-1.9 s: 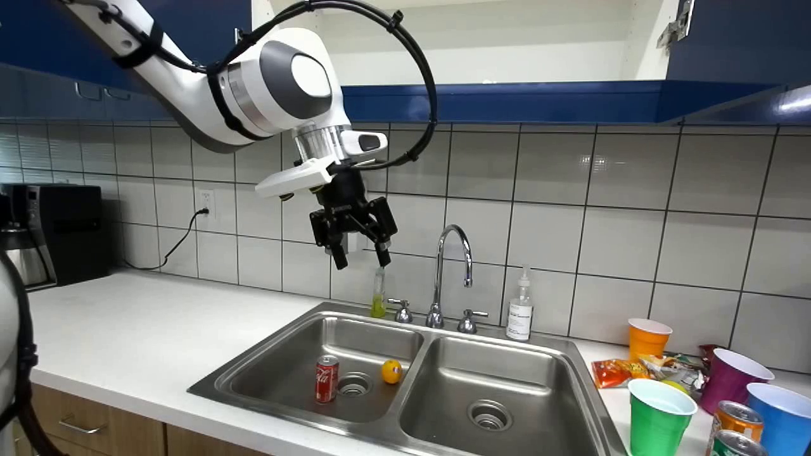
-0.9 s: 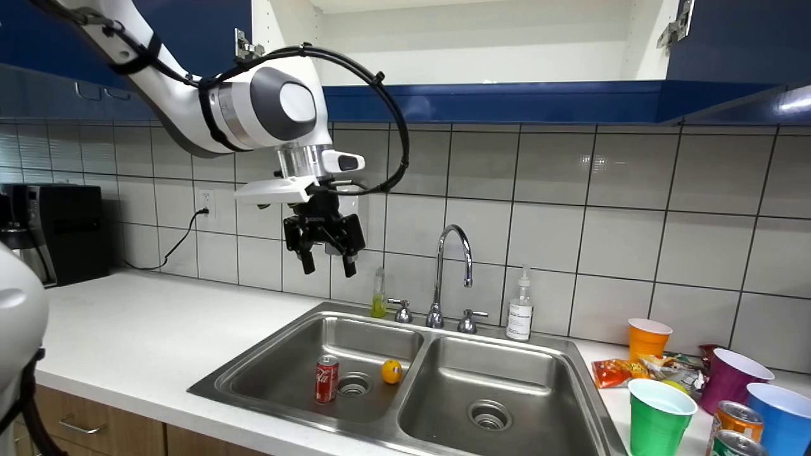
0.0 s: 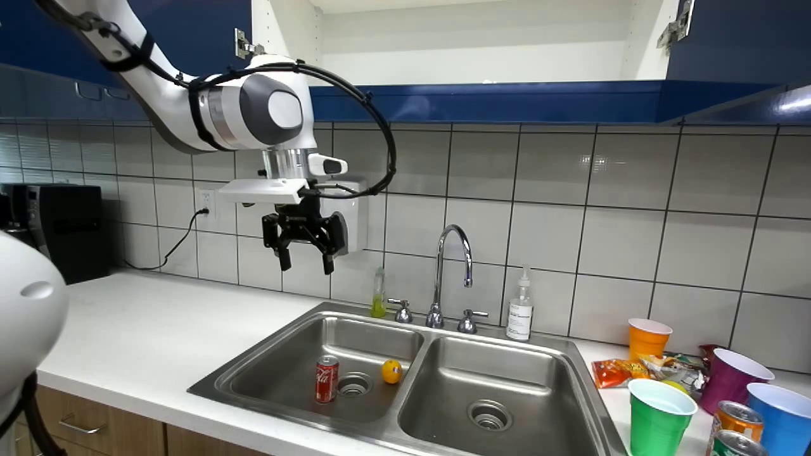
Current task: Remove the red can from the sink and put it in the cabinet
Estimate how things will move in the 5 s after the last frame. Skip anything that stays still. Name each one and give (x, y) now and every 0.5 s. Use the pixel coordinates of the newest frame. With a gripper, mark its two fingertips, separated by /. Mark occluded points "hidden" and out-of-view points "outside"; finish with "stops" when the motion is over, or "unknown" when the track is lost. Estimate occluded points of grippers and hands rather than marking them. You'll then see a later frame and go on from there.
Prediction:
gripper: (329, 272)/(288, 270) (328, 291)/(287, 288) (327, 317)/(286, 315) (328, 341)/(288, 339) (329, 360)/(289, 359) (331, 365)/(292, 365) (333, 367)/(296, 367) (335, 368)/(301, 368) (332, 373)/(300, 370) (333, 377)/(302, 374) (336, 377)/(306, 375)

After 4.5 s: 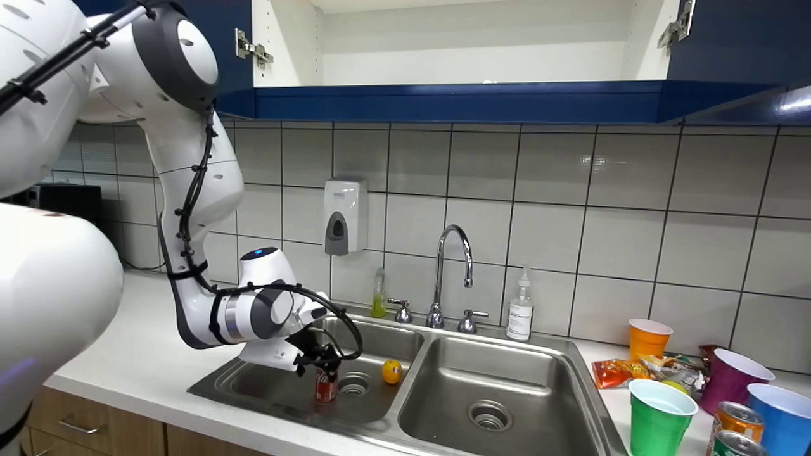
gripper: (333, 377)/(302, 374) (336, 377)/(306, 375) (336, 375)/(306, 373) (335, 379)/(306, 377) (337, 380)/(308, 379) (339, 378)/(310, 376) (340, 374)/(312, 373) (340, 373)/(312, 372) (340, 372)/(312, 371) (337, 375)/(318, 374) (338, 375)/(319, 374)

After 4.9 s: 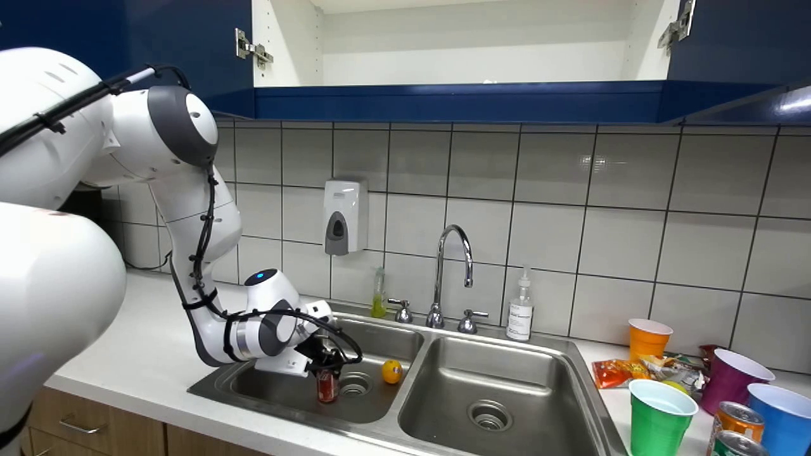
red soda can: (328, 379) (331, 379) (334, 377) (336, 362) (340, 350) (340, 337) (340, 326) (340, 316) (338, 307) (324, 303) (313, 297)
gripper: (338, 375)/(319, 374) (342, 376)/(323, 376) (344, 374)/(326, 373) (345, 360)/(326, 360) (350, 348)/(330, 349) (350, 334)/(330, 336) (350, 322)/(330, 324) (354, 311)/(333, 313) (351, 303)/(329, 305) (337, 300)/(313, 302) (329, 296)/(304, 299)

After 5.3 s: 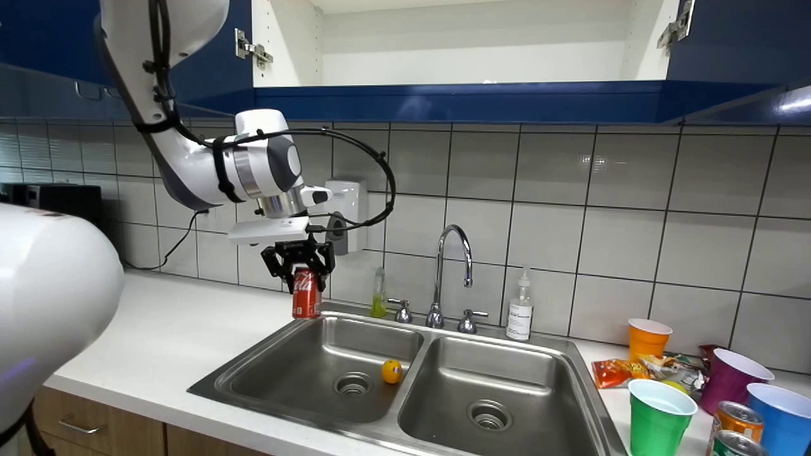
red soda can: (305, 293) (301, 278) (315, 259) (326, 238) (331, 216) (336, 193) (343, 175) (349, 161) (349, 153) (348, 143) (345, 128)
gripper: (322, 289)/(295, 292) (318, 274)/(291, 276) (330, 255)/(304, 257) (341, 235)/(315, 238) (347, 211)/(321, 216) (351, 189)/(325, 194) (359, 170)/(333, 176) (364, 156)/(339, 162) (365, 148)/(340, 155) (362, 139)/(337, 146) (361, 122)/(335, 129)

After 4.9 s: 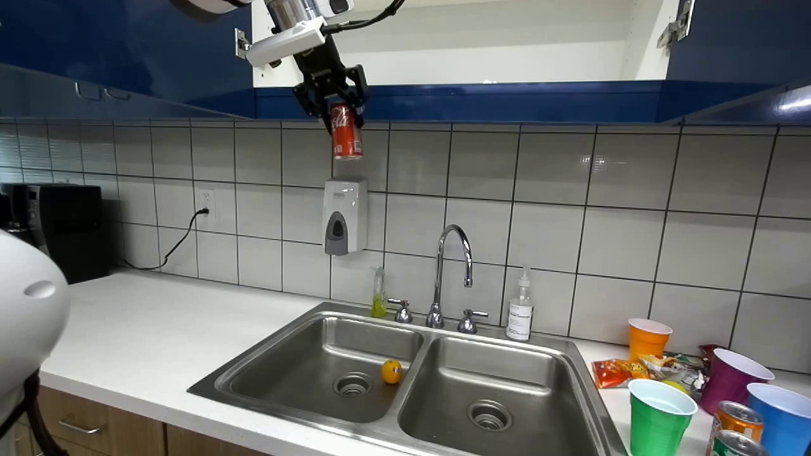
red soda can: (346, 132) (345, 119) (346, 105) (348, 89) (350, 77) (350, 75) (351, 74) (353, 74) (355, 71) (363, 61) (370, 51)
gripper: (361, 127)/(336, 134) (361, 114)/(335, 121) (362, 98)/(336, 106) (364, 83)/(337, 92) (366, 69)/(340, 79) (366, 69)/(340, 79) (366, 69)/(340, 79) (366, 74)/(340, 83) (372, 63)/(346, 73) (379, 53)/(354, 63) (386, 45)/(361, 55)

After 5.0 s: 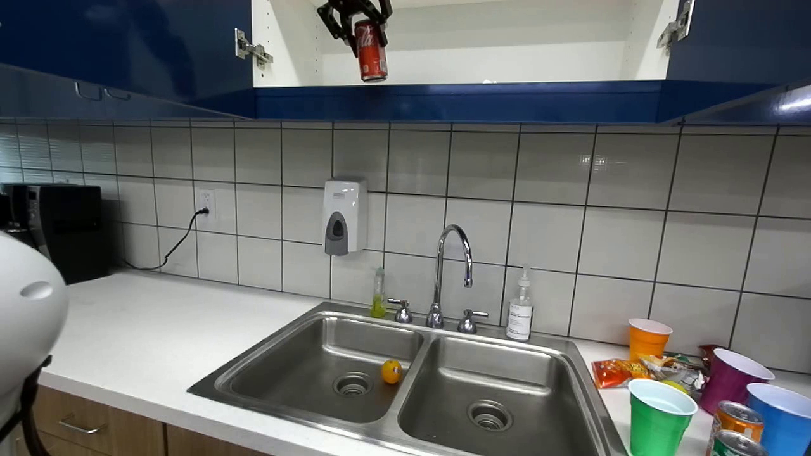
red soda can: (370, 51) (377, 35) (384, 43) (390, 45) (396, 49) (396, 57) (393, 63) stops
gripper: (386, 45)/(361, 55) (390, 28)/(366, 39) (397, 38)/(374, 48) (403, 40)/(381, 50) (410, 44)/(388, 54) (409, 52)/(387, 61) (405, 61)/(383, 68) (407, 64)/(383, 70) (411, 56)/(378, 65) (406, 44)/(372, 53) (399, 24)/(363, 34)

